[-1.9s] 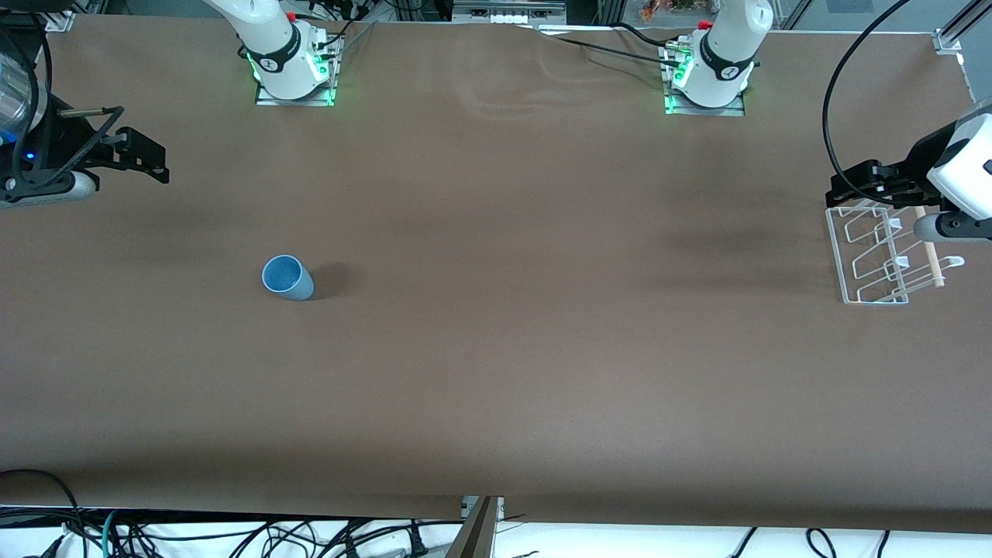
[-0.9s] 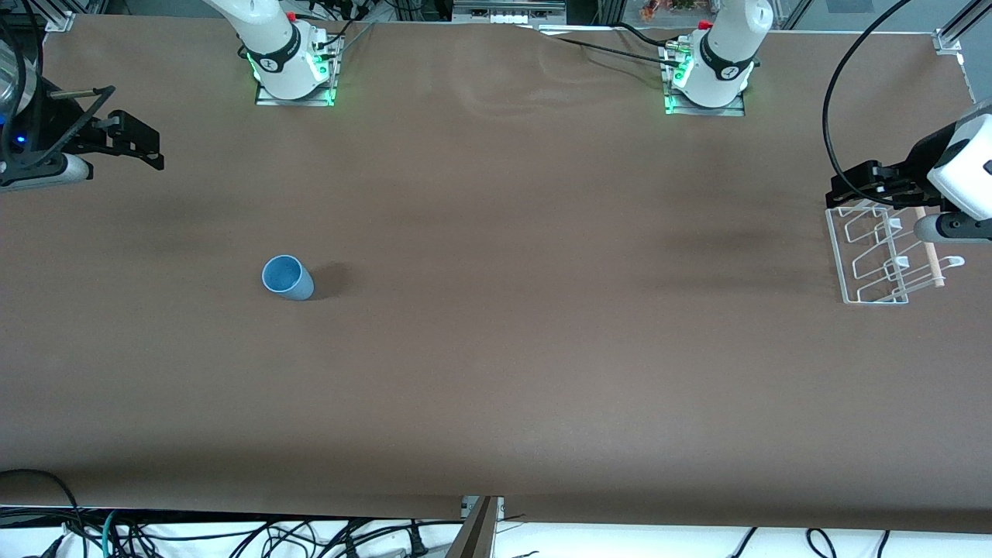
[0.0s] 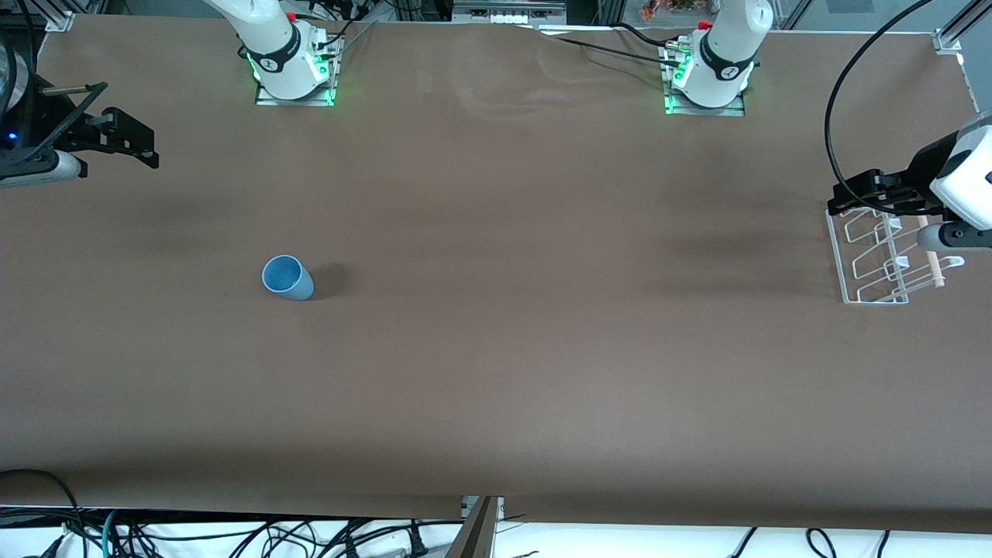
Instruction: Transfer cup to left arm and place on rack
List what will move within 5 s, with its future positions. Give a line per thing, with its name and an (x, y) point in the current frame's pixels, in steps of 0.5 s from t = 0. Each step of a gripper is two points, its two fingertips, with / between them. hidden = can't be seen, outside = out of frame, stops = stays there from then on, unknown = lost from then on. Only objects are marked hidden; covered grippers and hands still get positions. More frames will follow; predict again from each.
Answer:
blue plastic cup: (287, 277) (287, 277) (287, 277) (287, 277) (287, 277) (287, 277) (288, 277) (305, 268) (383, 230) (500, 190) (565, 170)
robot's left gripper: (831, 208)/(892, 208) (830, 210)/(891, 210) (830, 211)/(890, 211) (830, 212)/(891, 212) (830, 212)/(890, 212) (820, 213)/(879, 215) (811, 216)/(868, 221) (772, 205)/(814, 241) (743, 204)/(765, 257) (699, 196)/(707, 255) (664, 174)/(668, 231)
robot's right gripper: (89, 171)/(155, 163) (90, 171)/(155, 163) (138, 225)/(195, 217) (206, 300)/(254, 292) (220, 289)/(265, 282) (232, 280)/(274, 273) (252, 277)/(269, 275) (282, 267)/(285, 267) (362, 226)/(364, 226) (490, 171)/(492, 172) (552, 151)/(553, 153)

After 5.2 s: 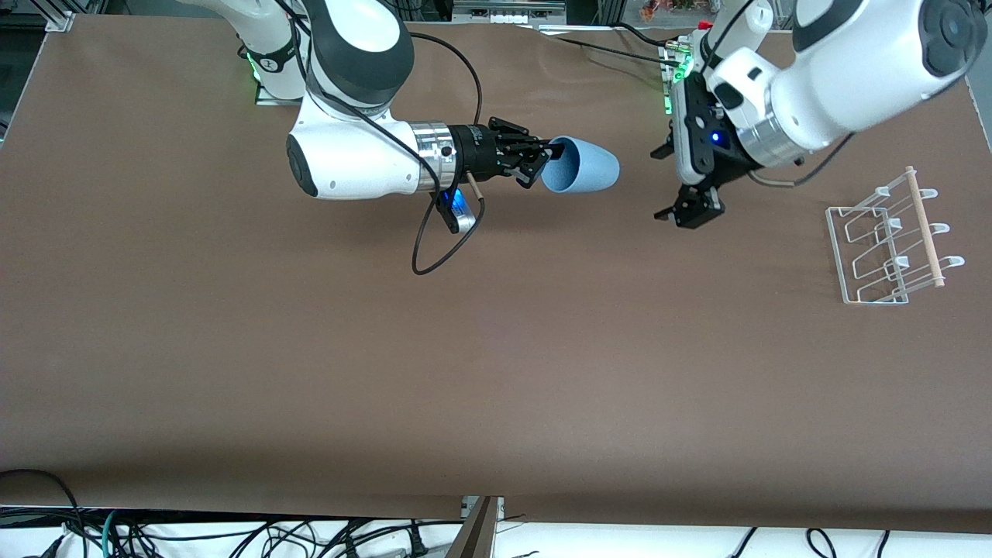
blue plastic cup: (580, 166) (584, 170) (582, 172) (579, 176) (576, 182) (588, 186) (653, 202) (786, 219) (913, 210) (943, 199) (933, 187)
robot's left gripper: (654, 159)/(657, 216) (622, 147)/(625, 200) (594, 141)/(601, 195) (583, 150)/(593, 203) (579, 164)/(588, 208) (584, 167)/(594, 210) (638, 178)/(650, 222) (792, 211)/(812, 252) (909, 205)/(930, 246) (946, 180)/(953, 222) (937, 170)/(935, 211)
robot's right gripper: (560, 148)/(561, 149) (565, 147)/(566, 150) (565, 147)/(567, 149) (566, 152)/(567, 155) (565, 158)/(566, 160) (567, 156)/(570, 163) (537, 141)/(555, 187) (421, 159)/(441, 209) (321, 152)/(353, 175) (214, 179)/(265, 183) (169, 183)/(229, 180)

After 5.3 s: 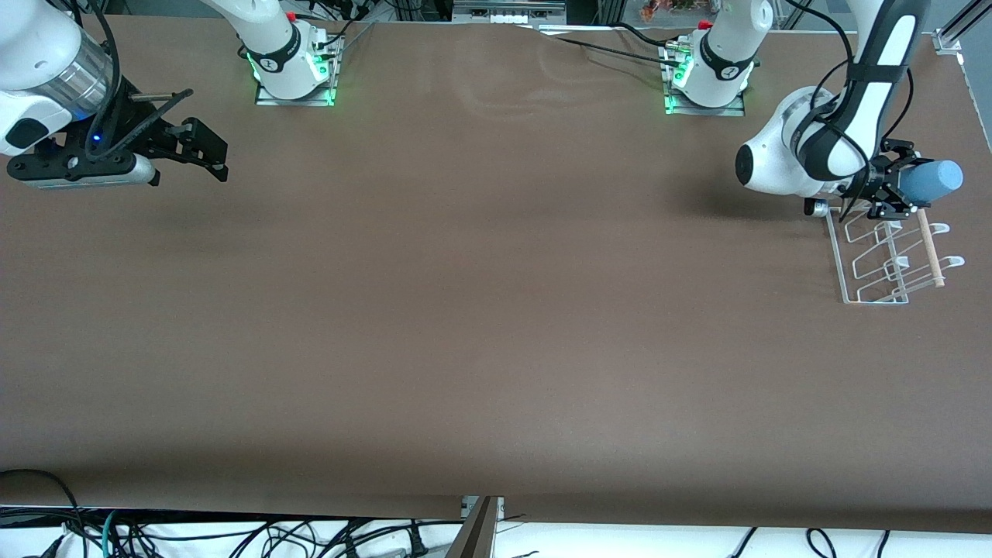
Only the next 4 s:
blue plastic cup: (928, 181) (919, 181) (912, 184) (884, 194) (865, 201) hidden hidden hidden (865, 201)
robot's left gripper: (931, 166)/(929, 204) (921, 165)/(918, 203) (916, 170)/(913, 206) (908, 171)/(904, 211) (907, 180)/(911, 224) (901, 195)/(927, 238) (893, 209)/(939, 250) (853, 214)/(919, 247) (846, 222)/(905, 231)
robot's right gripper: (160, 180)/(222, 177) (161, 181)/(224, 177) (154, 172)/(217, 168) (149, 171)/(214, 166) (149, 174)/(213, 169) (151, 183)/(215, 179) (164, 212)/(224, 209) (126, 177)/(187, 174) (95, 178)/(156, 176)

